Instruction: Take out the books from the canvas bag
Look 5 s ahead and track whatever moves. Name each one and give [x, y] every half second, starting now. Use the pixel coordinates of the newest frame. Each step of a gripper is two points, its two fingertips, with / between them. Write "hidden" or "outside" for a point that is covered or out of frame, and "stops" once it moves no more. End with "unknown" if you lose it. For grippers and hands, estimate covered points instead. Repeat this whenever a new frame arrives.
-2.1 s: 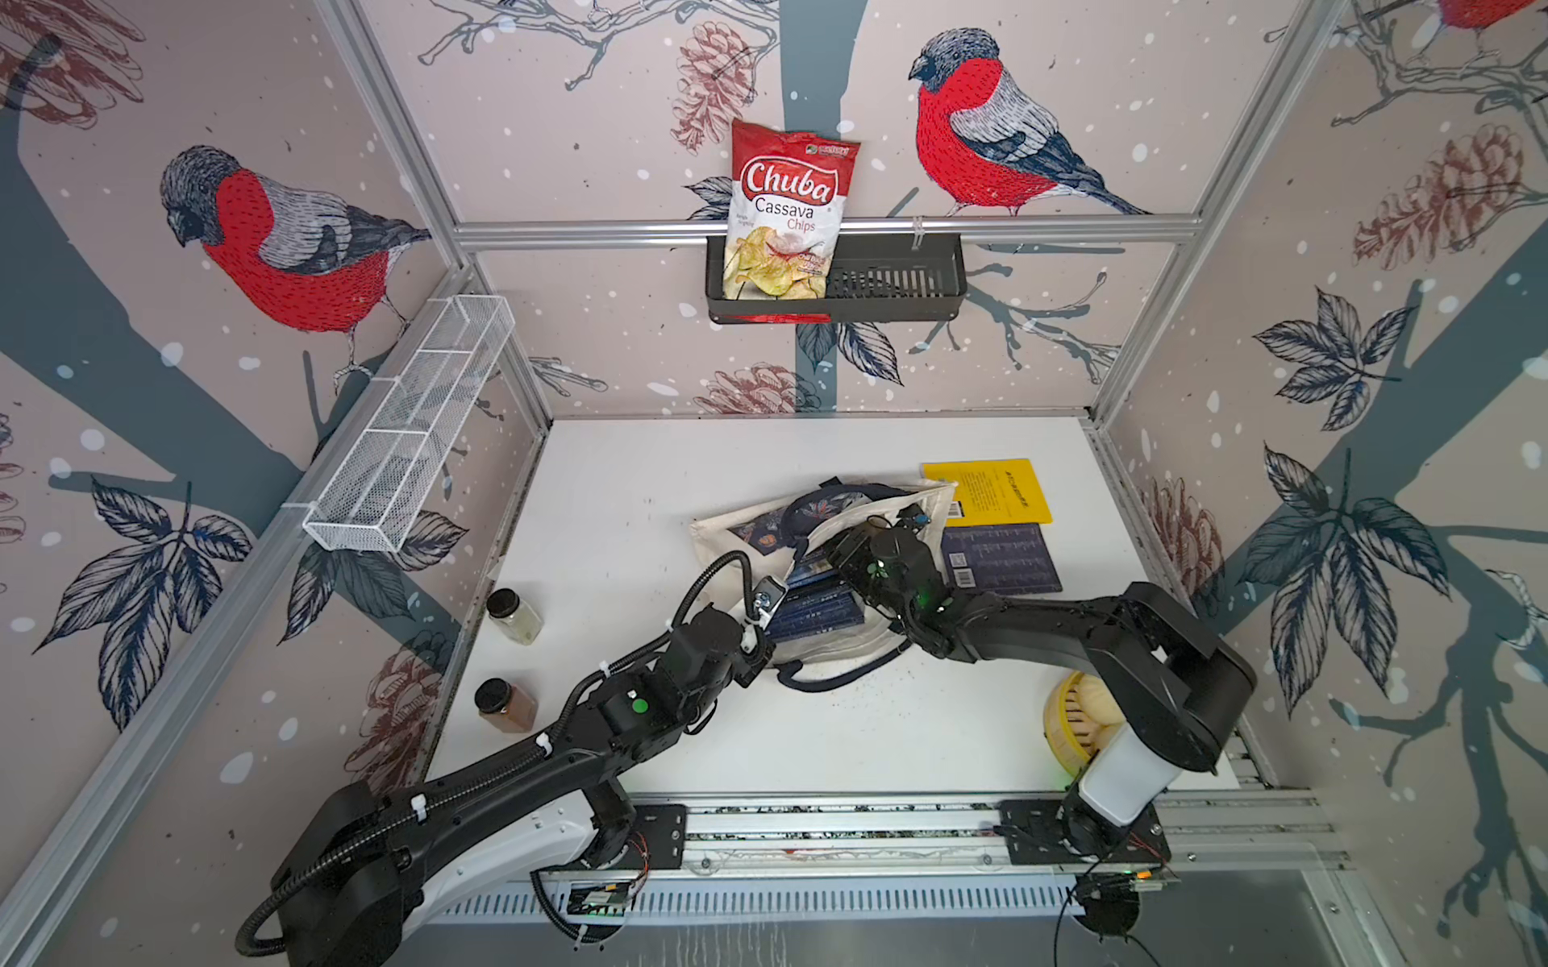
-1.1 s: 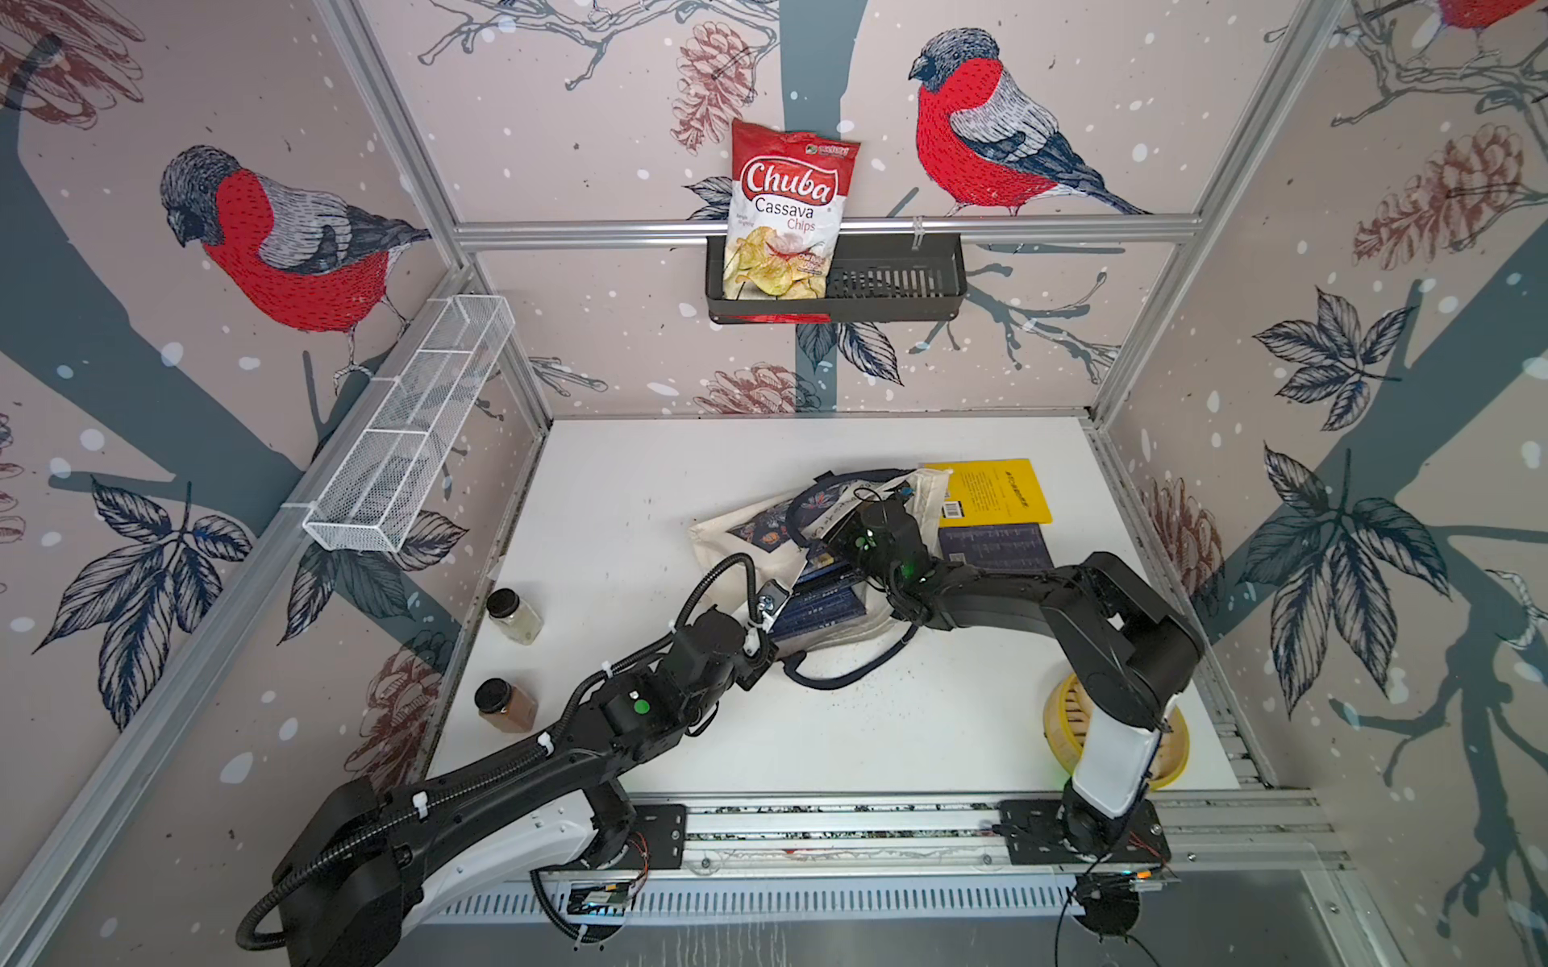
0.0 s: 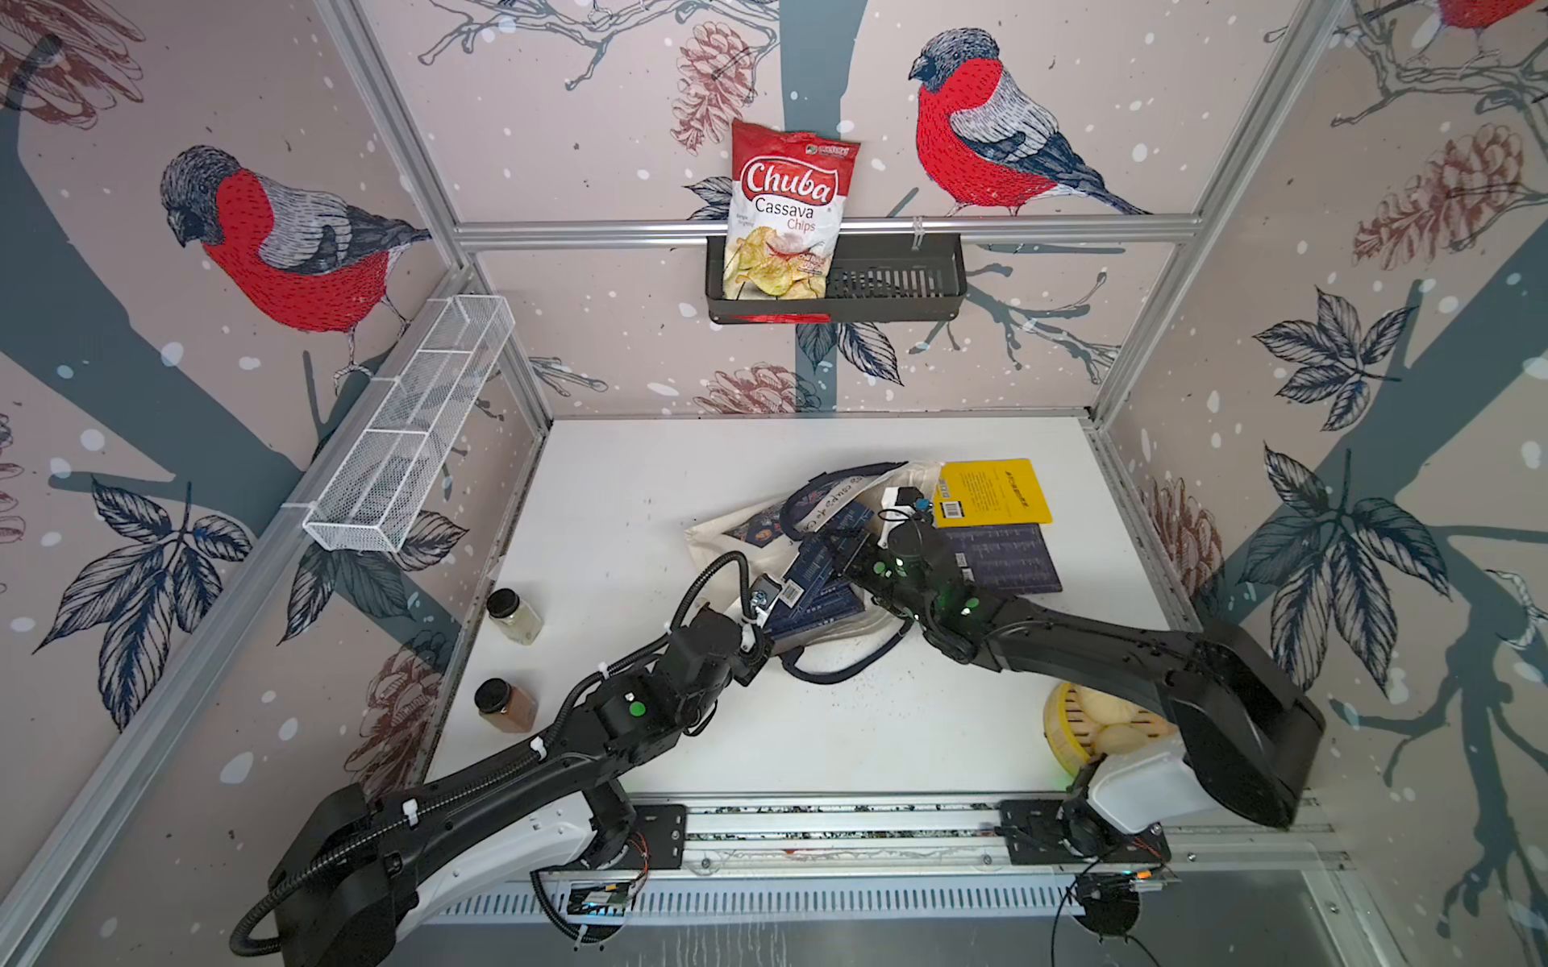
dark blue book: [827, 549] [863, 539] [973, 479] [1062, 462] [1013, 479] [992, 480] [980, 491] stops
robot's right gripper: [825, 533]/[829, 536] [881, 529]/[885, 531] [995, 472]/[999, 476] [1080, 461]/[1082, 466] [1030, 472]/[1032, 477] [1007, 472]/[1008, 477] [994, 484]/[995, 489] [1001, 502]/[1002, 512] [1003, 494]/[1003, 513] [1007, 494]/[1003, 527] [1014, 487]/[1013, 523]

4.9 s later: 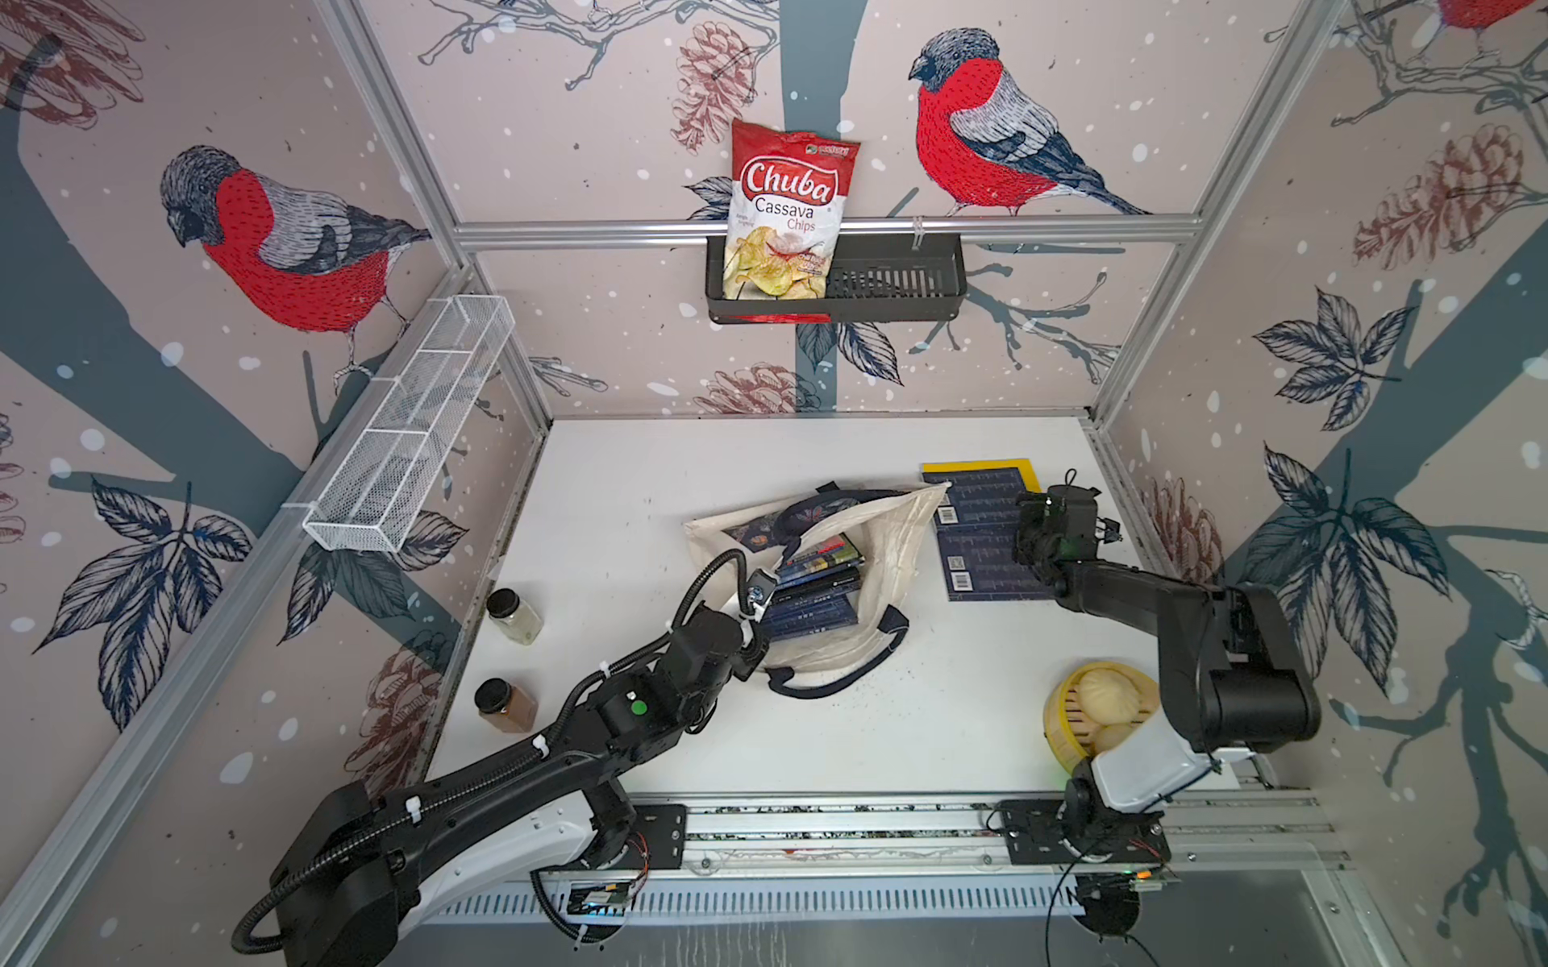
cream canvas bag with navy handles: [813, 573] [813, 573] [812, 570] [810, 565] [809, 560] [802, 552] [789, 543] stops
robot's right gripper: [1022, 493]/[1019, 529] [918, 495]/[928, 522] [851, 562]/[870, 579] [793, 562]/[807, 574] [789, 543]/[802, 555] [785, 539]/[797, 553] [787, 522]/[798, 534] [779, 520]/[786, 526] [769, 513]/[781, 522] [770, 524]/[772, 526] [817, 533]/[820, 535]

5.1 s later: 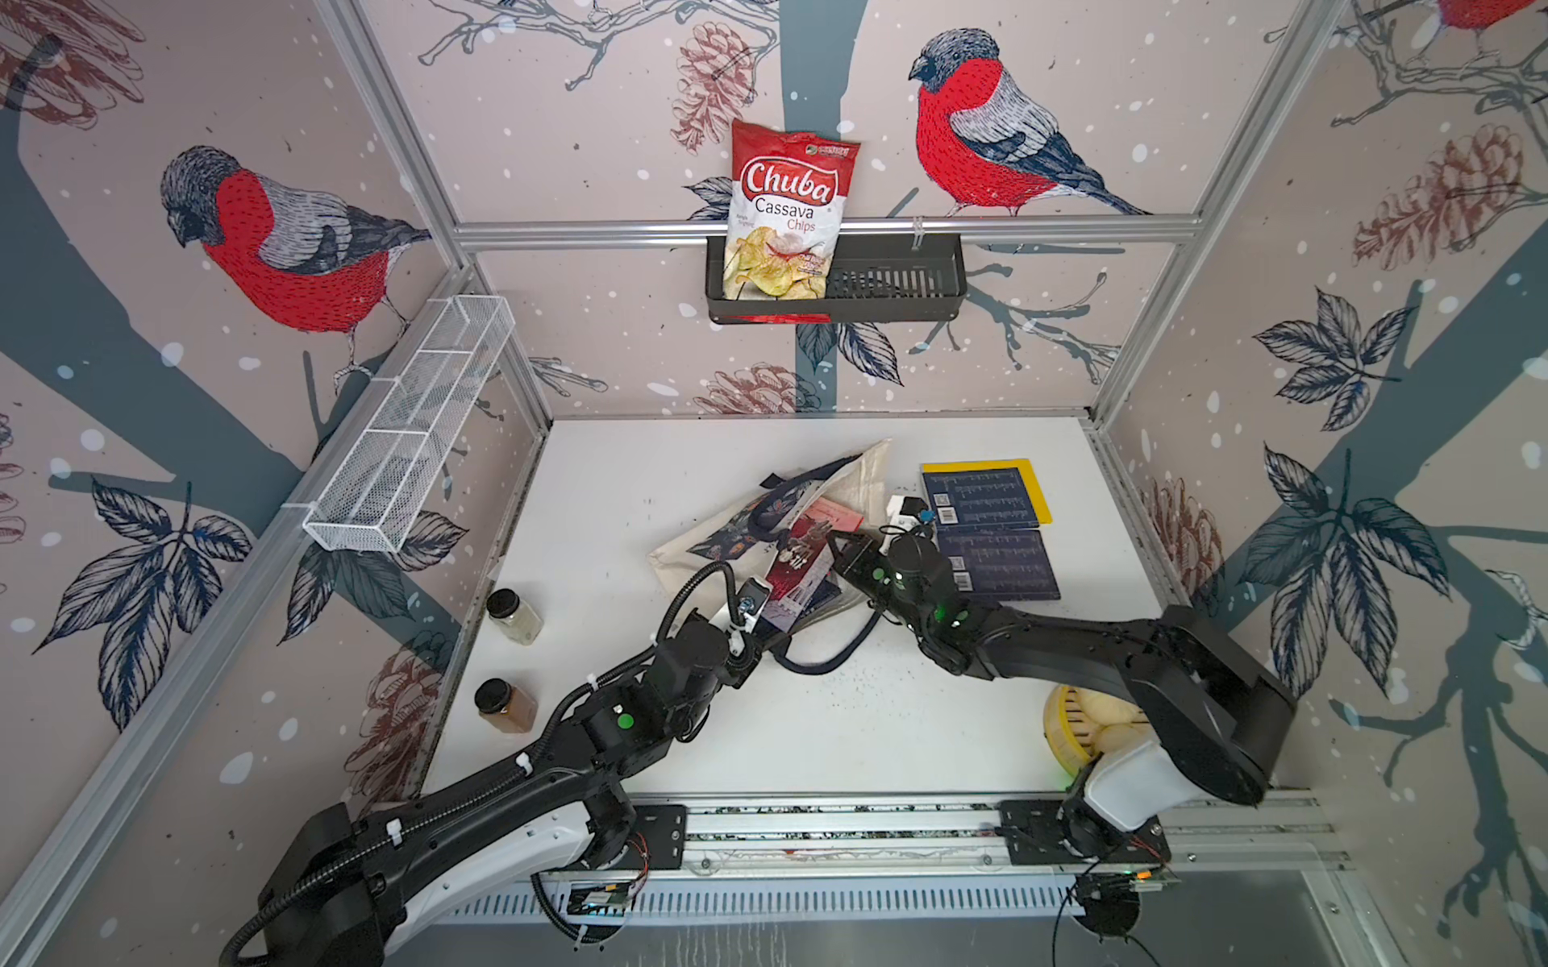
cream canvas bag with navy handles: [779, 539] [784, 543] [789, 548] [793, 551] [793, 551] [793, 551] [793, 551] [793, 551] [797, 555] [800, 558] [807, 564]
pink and red book: [810, 558] [883, 546] [955, 534] [1013, 527] [1010, 542] [1006, 556] [992, 563] stops
robot's right gripper: [829, 533]/[831, 535] [862, 567]/[864, 569] [956, 536]/[958, 538] [1045, 525]/[1046, 528] [1037, 550]/[1038, 553] [1044, 556]/[1045, 560] [1031, 574]/[1032, 583] [1044, 564]/[1043, 600] [1041, 534]/[1046, 578] [886, 532]/[906, 555] [807, 563]/[828, 578]

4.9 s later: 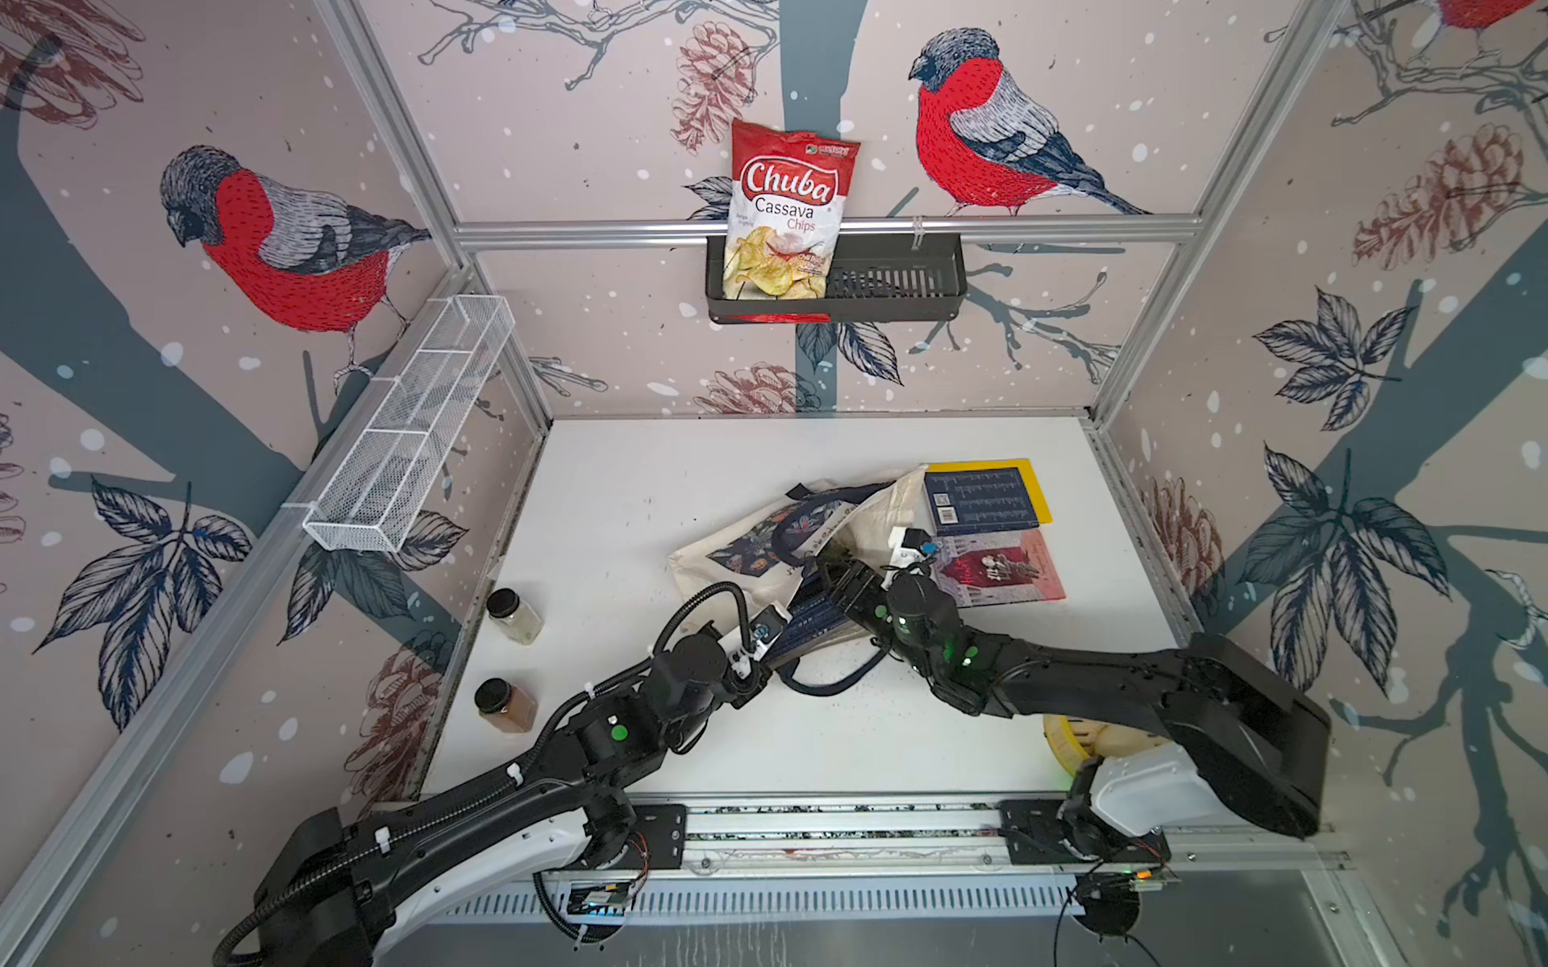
cream canvas bag with navy handles: [803, 561] [823, 576] [833, 581] [827, 575] [821, 571] stops
black book with orange lettering: [810, 578] [819, 585] [824, 586] [823, 582] [821, 578] [815, 574] [820, 574] [825, 577] [827, 580] [842, 573] [905, 526]
robot's right gripper: [819, 560]/[840, 576] [801, 613]/[821, 628] [812, 589]/[823, 601] [810, 563]/[823, 577] [812, 567]/[822, 577] [804, 567]/[810, 574] [812, 572]/[815, 576] [829, 573]/[839, 586] [819, 569]/[828, 579] [839, 581]/[843, 587] [895, 536]/[899, 540]

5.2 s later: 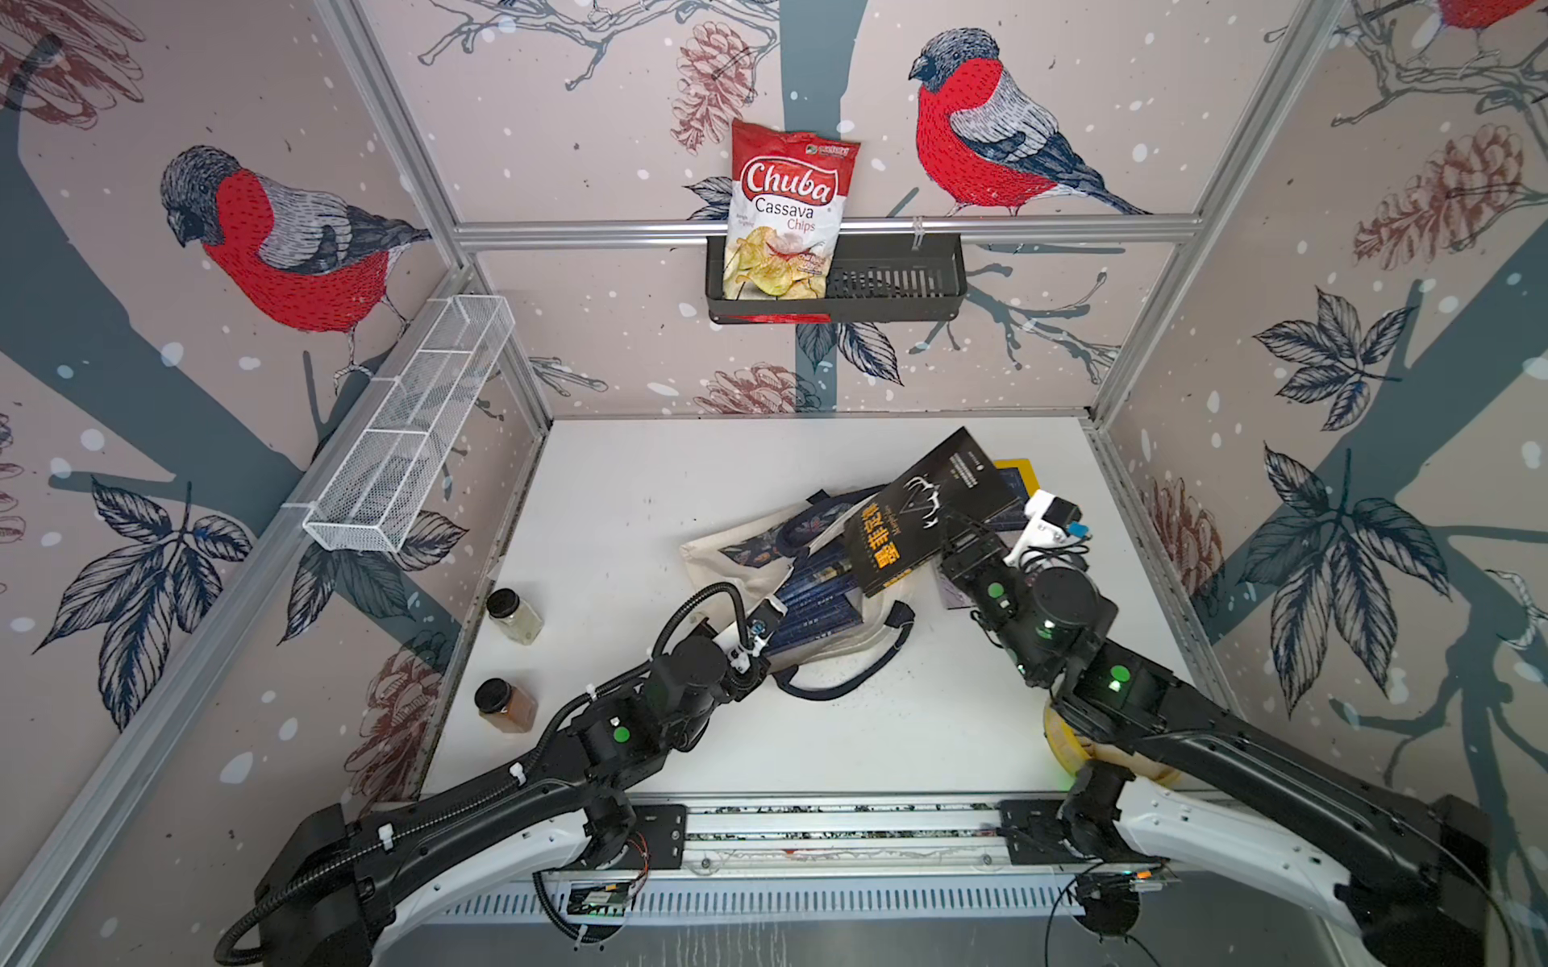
black book with orange lettering: [926, 510] [1062, 462] [1013, 454] [995, 473] [986, 486] stops
robot's right gripper: [942, 507]/[946, 511] [1072, 463]/[1075, 470] [1031, 451]/[1032, 458] [1009, 468]/[1010, 474] [1001, 492]/[1003, 501] [1015, 505]/[1018, 526] [1022, 494]/[1028, 523] [875, 553]/[888, 567] [805, 587]/[820, 598] [791, 571]/[806, 583] [795, 562]/[811, 580]

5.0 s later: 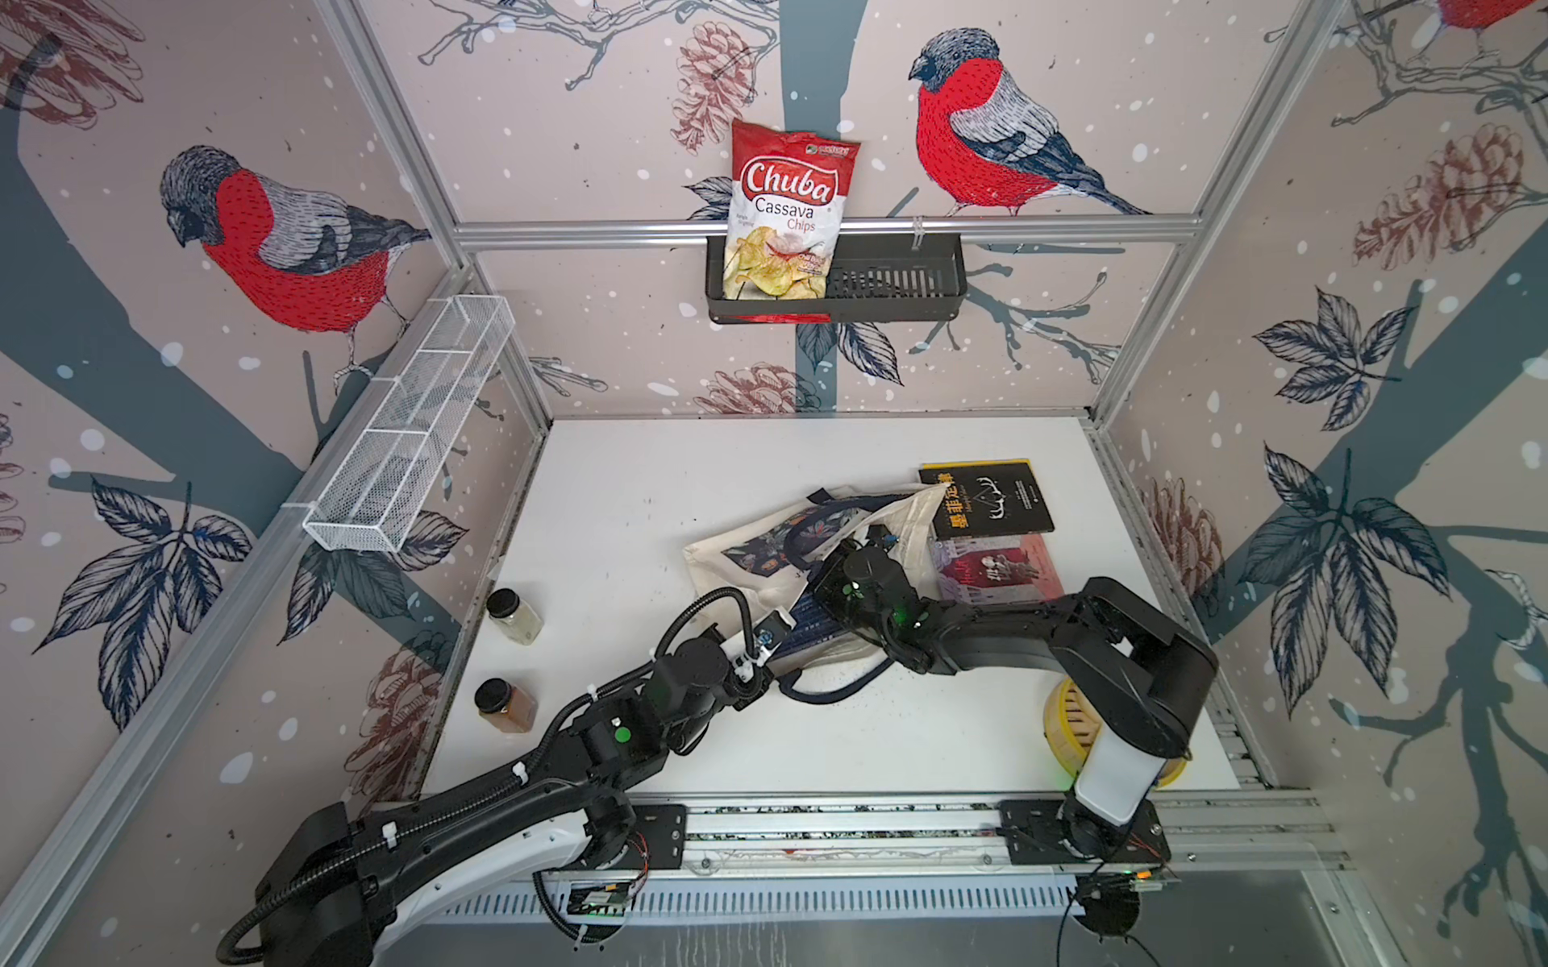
robot's right gripper: [795, 561]/[811, 578] [792, 563]/[806, 577] [814, 593]/[827, 605] [814, 579]/[825, 590] [817, 562]/[821, 566] [836, 576]/[842, 581] [827, 570]/[840, 582] [832, 563]/[845, 576] [828, 585]/[841, 598] [826, 581]/[834, 589] [821, 578]/[825, 582]

